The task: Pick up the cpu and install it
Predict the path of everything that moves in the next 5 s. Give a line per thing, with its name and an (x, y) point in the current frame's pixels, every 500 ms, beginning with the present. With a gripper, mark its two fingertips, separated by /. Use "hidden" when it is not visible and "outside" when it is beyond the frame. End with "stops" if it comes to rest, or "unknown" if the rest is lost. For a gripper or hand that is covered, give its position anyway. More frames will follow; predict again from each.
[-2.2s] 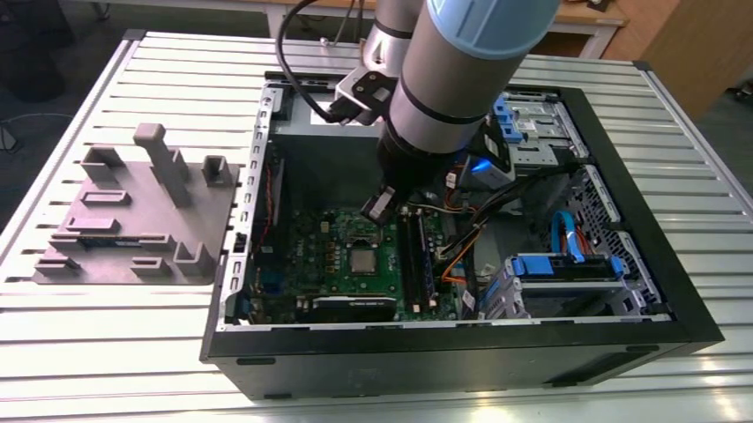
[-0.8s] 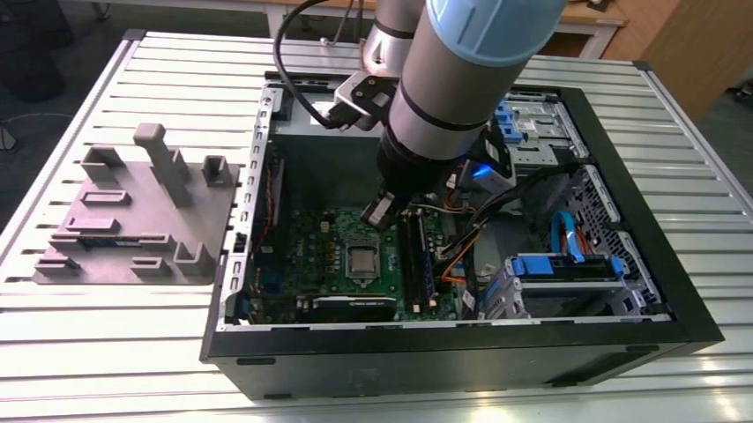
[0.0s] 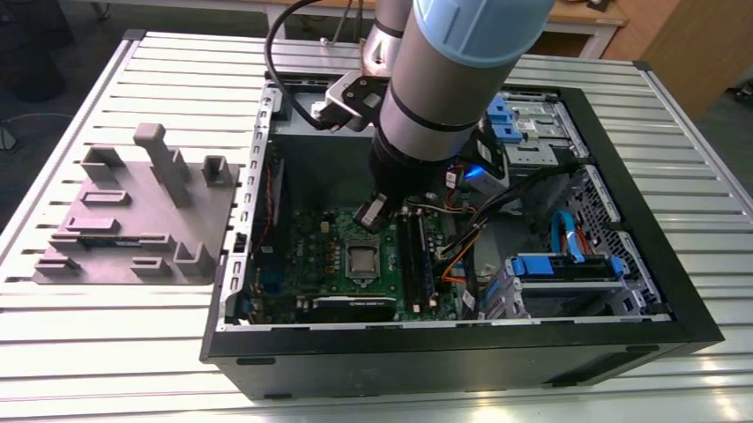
gripper: (385, 224)/(385, 224) (385, 224)/(385, 224) (385, 224)/(385, 224) (390, 224)/(390, 224) (399, 223)/(398, 223) (404, 217)/(403, 217) (404, 211)/(404, 211) (403, 208)/(403, 208) stops

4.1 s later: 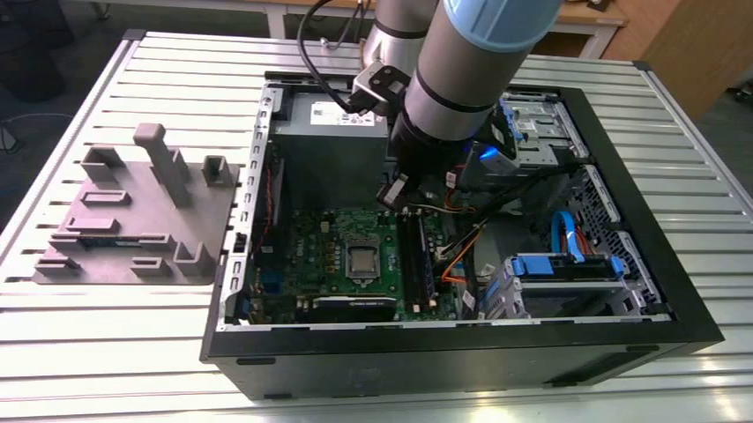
gripper: (402, 206)/(402, 206) (399, 207)/(399, 207) (397, 209)/(397, 209) (397, 214)/(397, 214) (397, 219)/(397, 220) (397, 221)/(397, 221) (397, 221)/(397, 221) (397, 221)/(397, 221) (395, 222)/(395, 222) stops

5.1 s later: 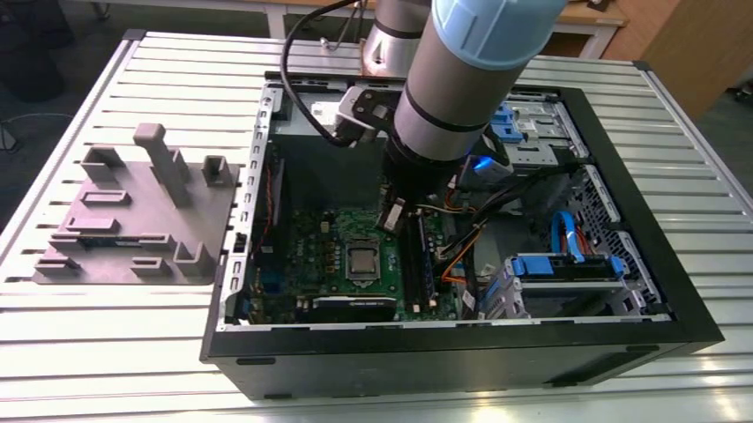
gripper: (394, 226)/(394, 226) (395, 228)/(395, 228) (395, 228)/(395, 229) (393, 230)/(393, 230) (393, 231)/(393, 231) (393, 236)/(393, 236) (393, 238)/(393, 238) (393, 241)/(393, 241) (393, 243)/(393, 243) (393, 246)/(393, 246) (393, 249)/(393, 249)

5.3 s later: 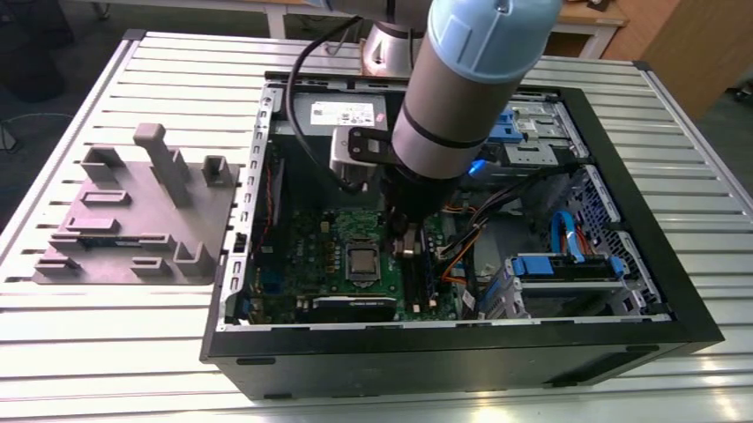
thin metal socket lever: (382, 242) (382, 244) (382, 245) (382, 247) (382, 249) (382, 252) (382, 254) (382, 256) stops
gripper: (393, 252)/(393, 252) (393, 255)/(393, 255) (393, 256)/(393, 256) (393, 259)/(393, 259) (393, 262)/(393, 262) (392, 266)/(392, 267) (391, 270)/(391, 270) (392, 272)/(392, 272) stops

